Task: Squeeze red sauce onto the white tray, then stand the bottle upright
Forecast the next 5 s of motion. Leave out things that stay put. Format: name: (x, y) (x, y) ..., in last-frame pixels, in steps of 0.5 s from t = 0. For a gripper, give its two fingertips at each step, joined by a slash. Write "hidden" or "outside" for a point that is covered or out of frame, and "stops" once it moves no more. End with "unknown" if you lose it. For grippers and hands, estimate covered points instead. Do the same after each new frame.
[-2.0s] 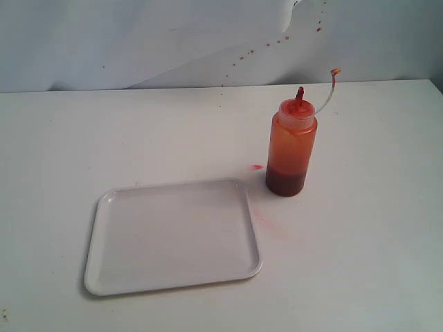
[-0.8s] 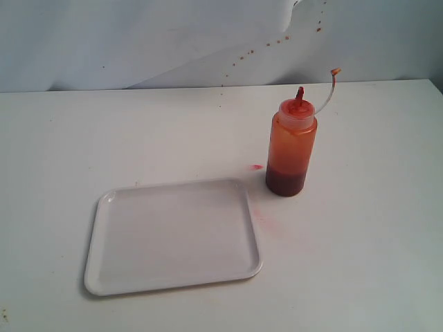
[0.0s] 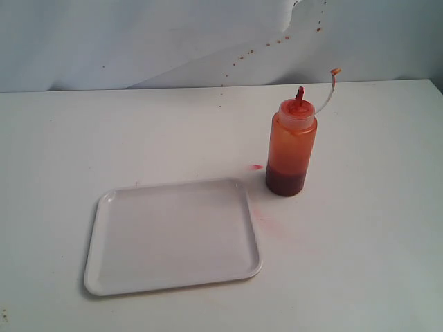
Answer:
red sauce squeeze bottle: (291, 147) (291, 147) (291, 147) (291, 147) (291, 147) (291, 147) (291, 147) (291, 147) (291, 145) (302, 84) (232, 1)
robot's left gripper: outside outside (69, 6)/(70, 6) (199, 131)/(201, 133) (215, 114)/(241, 143) (222, 132)/(246, 169) (271, 153)/(291, 198) (285, 147)/(310, 184) (290, 159)/(307, 186) (305, 110)/(321, 140) outside/(261, 24)

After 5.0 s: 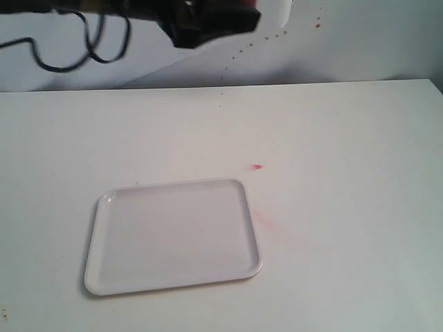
red sauce squeeze bottle: (232, 1) hidden (11, 69) (59, 97) (91, 103) (104, 125) (120, 138) (123, 140) (122, 140) stops
robot's left gripper: outside/(261, 24) outside outside/(24, 125) outside/(16, 124) (38, 43)/(19, 90) (63, 55)/(27, 91) (104, 67)/(64, 96) (105, 67)/(63, 96) (105, 67)/(63, 96) (102, 66)/(60, 94) (101, 63)/(59, 92)
robot's right gripper: outside outside outside outside outside outside outside (265, 52)/(277, 48) (171, 143)/(198, 111) (98, 177)/(124, 133) (89, 163)/(112, 130)

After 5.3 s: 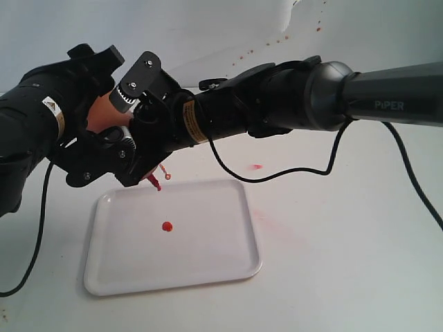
red sauce squeeze bottle: (119, 137) (119, 137) (119, 124) (117, 120) (114, 116) (103, 112) (106, 111) (105, 113) (109, 120) (121, 142) (120, 153)
robot's left gripper: (101, 63)/(59, 92) (101, 63)/(59, 92) (98, 56)/(56, 87) (93, 51)/(52, 83) (93, 49)/(52, 81) (82, 41)/(42, 75) (82, 40)/(42, 75) (77, 39)/(37, 74) (84, 41)/(44, 75) (99, 59)/(58, 90) (80, 96)/(62, 141)
robot's right gripper: (89, 164)/(113, 131) (89, 164)/(113, 131) (91, 154)/(125, 103) (88, 151)/(115, 109) (88, 145)/(118, 97) (86, 141)/(106, 101) (87, 141)/(107, 101) (78, 158)/(108, 100) (115, 130)/(142, 85) (200, 75)/(220, 58) (228, 77)/(256, 64)

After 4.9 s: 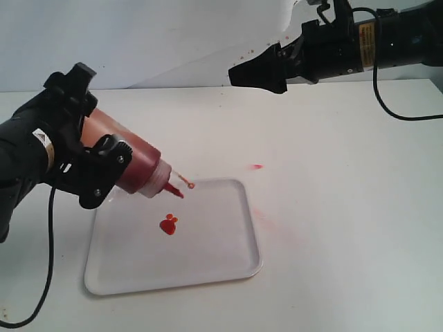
red sauce squeeze bottle: (123, 154) (106, 151) (68, 131) (15, 100) (101, 24) (158, 26) (201, 43) (215, 55) (218, 64) (249, 78) (285, 97)
robot's left gripper: (86, 90)/(58, 131) (67, 136)/(81, 183) (3, 193)/(54, 209) outside/(47, 150) (89, 66)/(140, 74) (159, 58)/(202, 79) (194, 83)/(231, 111) (199, 98)/(234, 126) (196, 94)/(237, 130) (165, 77)/(219, 119) (112, 57)/(175, 95)
robot's right gripper: (228, 77)/(256, 64) (228, 77)/(256, 64) (229, 77)/(255, 64) (201, 79)/(218, 70) (197, 48)/(200, 46) (200, 23)/(218, 11) (184, 26)/(200, 9) (187, 30)/(198, 18) (187, 33)/(198, 20) (224, 46)/(243, 29) (254, 94)/(273, 78)

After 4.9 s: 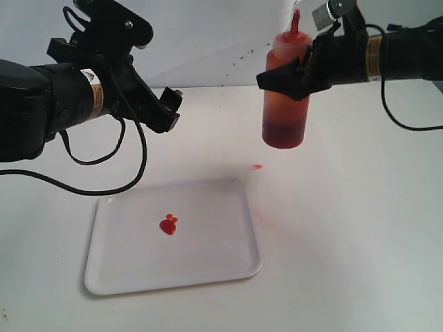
red sauce squeeze bottle: (287, 90) (276, 127) (271, 131) (270, 136) stops
robot's left gripper: (117, 57)/(179, 97) (110, 60)/(174, 95) (110, 61)/(174, 96) (110, 61)/(174, 96) (109, 61)/(173, 95) (109, 61)/(173, 95) (132, 74)/(150, 84) (140, 84)/(142, 84) (133, 86)/(135, 87) (35, 43)/(37, 44) outside
robot's right gripper: (257, 81)/(276, 63) (249, 120)/(264, 101) (245, 125)/(258, 105) (243, 131)/(260, 105) (241, 123)/(262, 97) (242, 85)/(265, 60) outside outside stops

